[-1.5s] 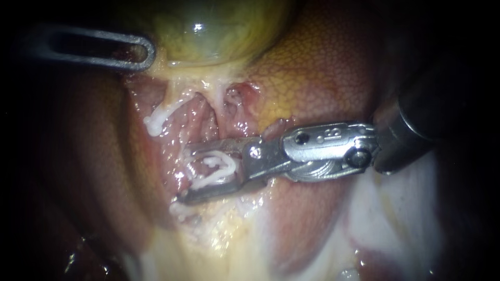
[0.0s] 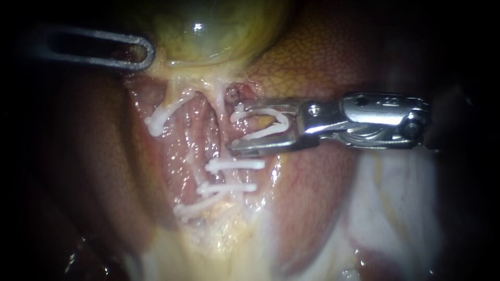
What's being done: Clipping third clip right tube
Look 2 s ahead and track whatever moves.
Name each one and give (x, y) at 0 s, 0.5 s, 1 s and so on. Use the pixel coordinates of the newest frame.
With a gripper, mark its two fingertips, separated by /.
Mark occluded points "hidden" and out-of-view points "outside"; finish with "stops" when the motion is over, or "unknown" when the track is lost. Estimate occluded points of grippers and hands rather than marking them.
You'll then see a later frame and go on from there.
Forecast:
white surgical clip: (262, 124) (233, 123) (229, 117) (224, 117) (220, 110)
right gripper: (238, 105)/(227, 148) (205, 107)/(201, 144) (197, 96)/(192, 142) (192, 104)/(187, 133) (185, 102)/(181, 121)

